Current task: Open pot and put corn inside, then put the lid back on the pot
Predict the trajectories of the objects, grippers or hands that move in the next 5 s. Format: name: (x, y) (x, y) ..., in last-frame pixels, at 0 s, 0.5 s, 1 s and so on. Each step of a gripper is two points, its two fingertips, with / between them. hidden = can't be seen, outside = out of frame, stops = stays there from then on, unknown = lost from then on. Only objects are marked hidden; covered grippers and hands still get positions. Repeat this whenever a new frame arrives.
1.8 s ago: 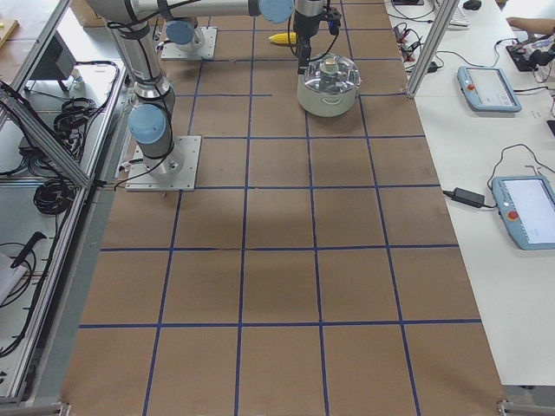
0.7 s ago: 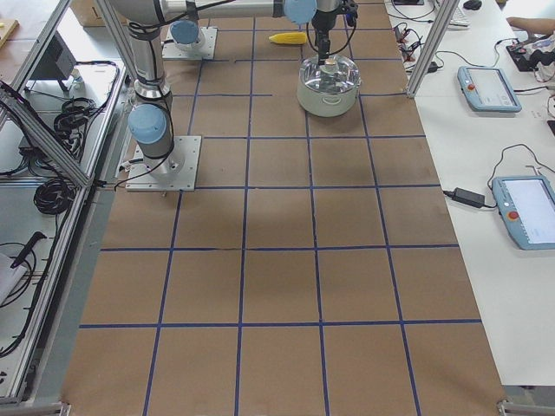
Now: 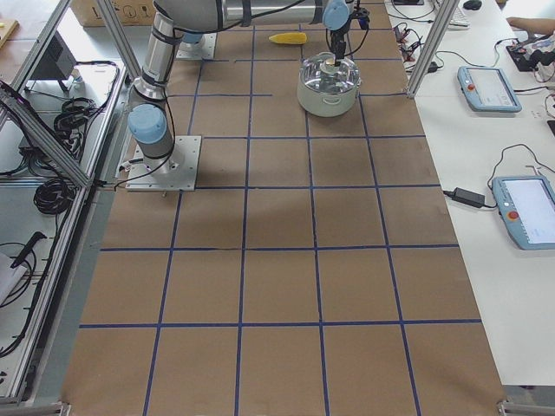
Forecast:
glass pot lid: (330, 74) (330, 74) (330, 74) (331, 73) (331, 71) (340, 90) (350, 113) (357, 130) (358, 137) (358, 143) (359, 146)
yellow corn cob: (288, 38) (288, 38) (288, 38) (288, 38) (288, 37) (292, 28) (297, 19) (304, 18) (313, 35) (322, 52) (329, 64)
left gripper: outside outside outside (294, 40)/(294, 34) (295, 39)/(295, 33) (299, 31)/(299, 25) (305, 21)/(305, 15) (312, 19)/(312, 14) (322, 36)/(321, 30) (331, 53)/(330, 47) (338, 61)/(337, 53)
right gripper: (337, 66)/(336, 57) (335, 68)/(334, 60) (333, 71)/(332, 62) (332, 70)/(331, 63) (332, 67)/(331, 62) (341, 86)/(340, 81) (352, 110)/(351, 104) (359, 129)/(358, 122) (360, 136)/(359, 128) (360, 142)/(359, 135) (361, 146)/(359, 138)

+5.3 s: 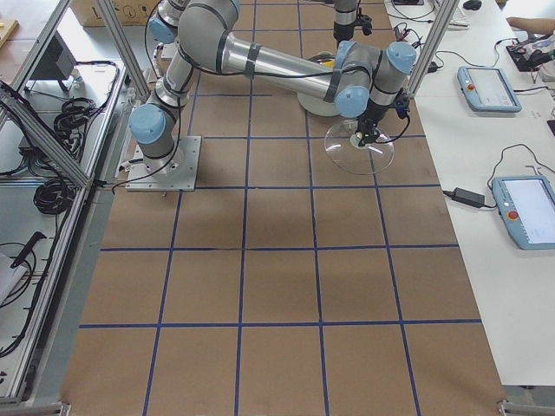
glass pot lid: (359, 146) (359, 133) (360, 120) (350, 97) (336, 72) (332, 69) (331, 71) stops
yellow corn cob: (332, 68) (333, 76) (334, 85) stops
right gripper: (362, 146)/(360, 138) (362, 132)/(360, 125) (362, 118)/(360, 111) (351, 95)/(349, 88) (336, 68)/(335, 63) (333, 65)/(332, 60) (332, 66)/(331, 61) (331, 68)/(330, 62) stops

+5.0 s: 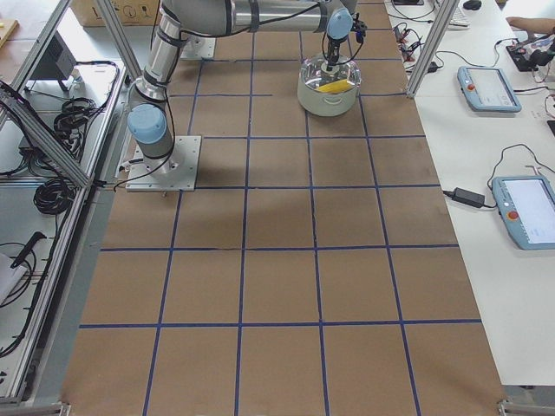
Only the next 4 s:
right gripper: (330, 71)/(330, 62) (331, 70)/(329, 61) (332, 70)/(328, 61) (331, 69)/(326, 60) (323, 68)/(319, 59) (315, 68)/(311, 58) (313, 68)/(309, 58) (311, 69)/(308, 59) (308, 70)/(306, 61)

